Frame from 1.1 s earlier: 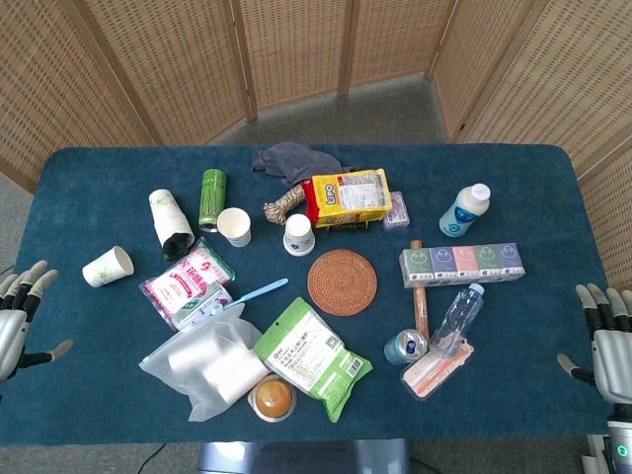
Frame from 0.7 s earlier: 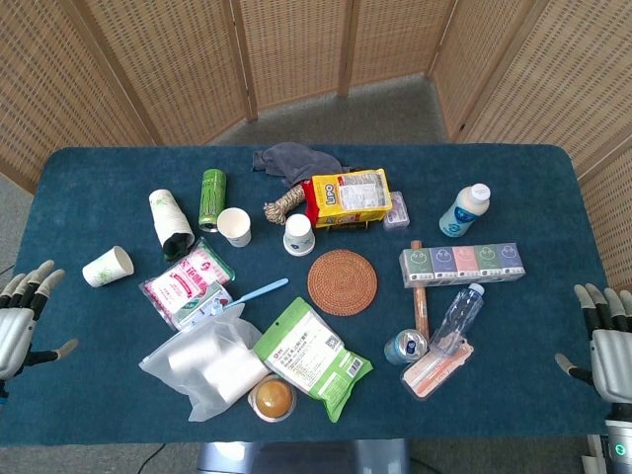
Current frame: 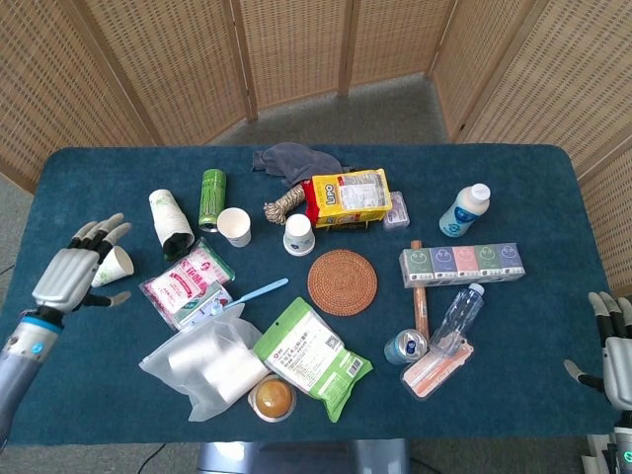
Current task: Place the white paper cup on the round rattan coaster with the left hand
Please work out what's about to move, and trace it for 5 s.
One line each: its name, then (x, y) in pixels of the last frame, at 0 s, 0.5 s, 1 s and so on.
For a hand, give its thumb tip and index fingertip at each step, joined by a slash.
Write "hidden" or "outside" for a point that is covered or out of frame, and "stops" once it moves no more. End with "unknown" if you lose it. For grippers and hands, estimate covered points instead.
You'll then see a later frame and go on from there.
white paper cup: (235, 227) (235, 227) (235, 227) (235, 227) (235, 230) (249, 242) (281, 260) (322, 269) (339, 272) stops
left robot hand: (128, 294)/(129, 226) (193, 247)/(207, 184) (225, 245)/(243, 189) (233, 249)/(254, 194) (228, 245)/(247, 205) (241, 257)/(262, 214) (272, 272)/(296, 231) (315, 281)/(340, 243) (330, 284)/(354, 248) (331, 290)/(364, 241) (316, 281)/(351, 226)
right robot hand: (567, 363)/(592, 294) (571, 360)/(597, 291) (577, 360)/(605, 292) (583, 362)/(614, 294) (586, 363)/(618, 295) (578, 362)/(608, 294) (580, 363)/(613, 296) (596, 367)/(630, 299) (606, 369)/(630, 302) (606, 369)/(630, 302) (598, 367)/(630, 299)

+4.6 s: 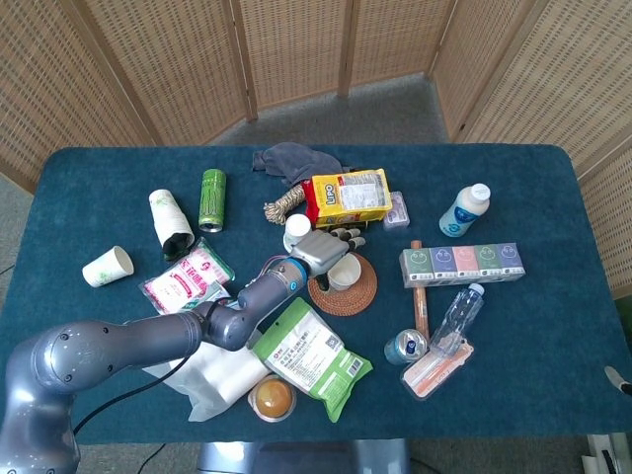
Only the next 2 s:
left robot hand: (330, 291)/(363, 241) (311, 277)/(346, 221) (236, 280)/(258, 219) (148, 286)/(153, 222) (77, 322)/(63, 258)
right robot hand: (606, 368)/(630, 301) (596, 366)/(630, 298) (580, 361)/(610, 293) (563, 355)/(587, 287) (560, 353)/(582, 284)

